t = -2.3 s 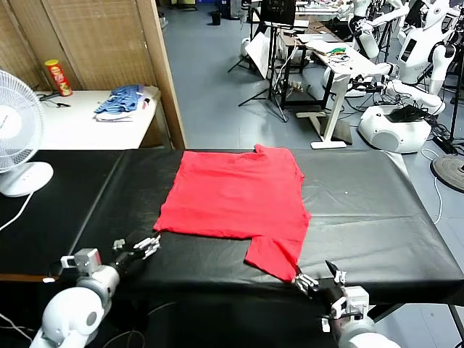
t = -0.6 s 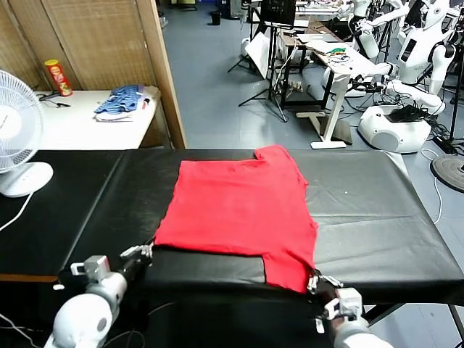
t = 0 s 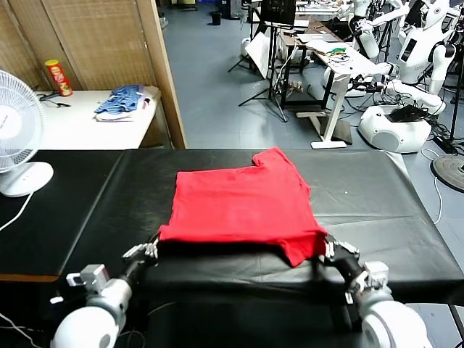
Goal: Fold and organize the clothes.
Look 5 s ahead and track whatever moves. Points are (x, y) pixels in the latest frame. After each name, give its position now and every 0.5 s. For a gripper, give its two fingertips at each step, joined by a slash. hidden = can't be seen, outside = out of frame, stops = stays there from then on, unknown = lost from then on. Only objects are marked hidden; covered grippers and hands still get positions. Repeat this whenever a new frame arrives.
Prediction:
red T-shirt: (248, 207) (243, 201) (241, 197) (242, 198) (243, 200) (243, 213) (243, 224) stops
robot's left gripper: (162, 228)/(164, 227) (166, 209)/(168, 209) (164, 210)/(169, 209) (158, 225)/(183, 223) (165, 230)/(170, 230) (159, 251)/(162, 251) (148, 263)/(163, 263) (142, 225)/(169, 223) (160, 190)/(183, 187) (167, 192)/(189, 190) (182, 193)/(184, 193)
robot's right gripper: (316, 215)/(314, 216) (300, 201)/(298, 201) (314, 204)/(292, 208) (316, 225)/(299, 228) (311, 228)/(309, 229) (321, 249)/(319, 249) (334, 264)/(306, 270) (337, 195)/(309, 199) (313, 171)/(290, 174) (299, 172)/(279, 174) (285, 176)/(283, 176)

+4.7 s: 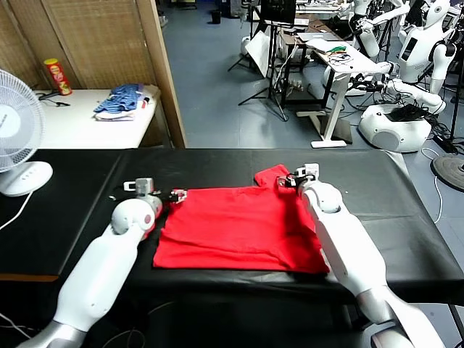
red T-shirt: (243, 226) (243, 226) (239, 225) (236, 231) (236, 235) (238, 236) (237, 236) stops
robot's left gripper: (171, 193)/(188, 193) (182, 189)/(183, 189) (172, 186)/(174, 186) (164, 207)/(167, 207) (162, 230)/(164, 230) (149, 221)/(174, 225) (162, 213)/(185, 212) (172, 213)/(177, 213) (166, 212)/(168, 212) (149, 211)/(173, 212) (154, 233)/(180, 232)
robot's right gripper: (293, 175)/(280, 176) (286, 170)/(284, 171) (293, 177)/(291, 177) (299, 203)/(297, 203) (300, 216)/(297, 217) (328, 205)/(302, 209) (315, 201)/(292, 203) (302, 208)/(298, 208) (302, 208)/(298, 208) (321, 207)/(296, 207) (317, 204)/(291, 206)

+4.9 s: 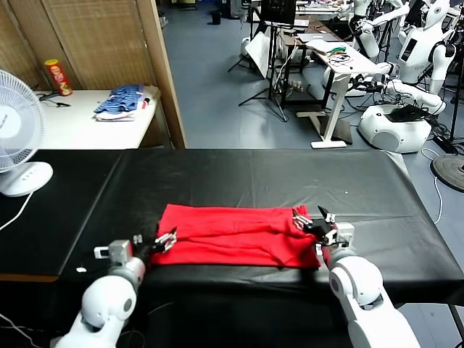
red T-shirt: (236, 236) (227, 235) (194, 232) (191, 230) (207, 230) (215, 232) (216, 233) (216, 234) (216, 234) (212, 233) (179, 226)
robot's left gripper: (153, 229)/(178, 227) (165, 235)/(174, 235) (130, 224)/(133, 224) (142, 215)/(146, 216) (211, 222)/(214, 223) (230, 222)/(233, 222) (214, 213)/(240, 212) (170, 221)/(195, 218) (174, 227)/(195, 221) (182, 231)/(190, 227) (161, 220)/(164, 220)
robot's right gripper: (318, 205)/(292, 207) (318, 201)/(292, 203) (323, 199)/(295, 201) (324, 202)/(296, 204) (329, 207)/(301, 208) (322, 207)/(294, 209) (286, 201)/(261, 207) (260, 204)/(237, 217) (269, 194)/(243, 199) (279, 191)/(253, 194) (305, 201)/(276, 204)

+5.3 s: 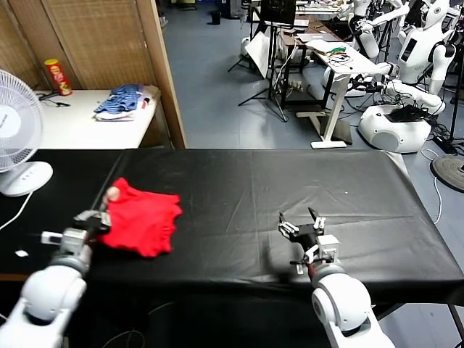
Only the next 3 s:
red T-shirt: (139, 220) (163, 224) (187, 228) (192, 228) (201, 224) (207, 222) (207, 222)
robot's left gripper: (120, 208)/(123, 209) (117, 196)/(120, 197) (208, 215)/(214, 216) (198, 203)/(225, 212) (174, 207)/(203, 214) (156, 216)/(186, 220) (146, 243)/(176, 246)
robot's right gripper: (308, 207)/(279, 210) (308, 211)/(279, 215) (298, 218)/(271, 224) (259, 222)/(234, 225) (236, 212)/(230, 212) (265, 189)/(248, 197) (312, 236)/(282, 242)

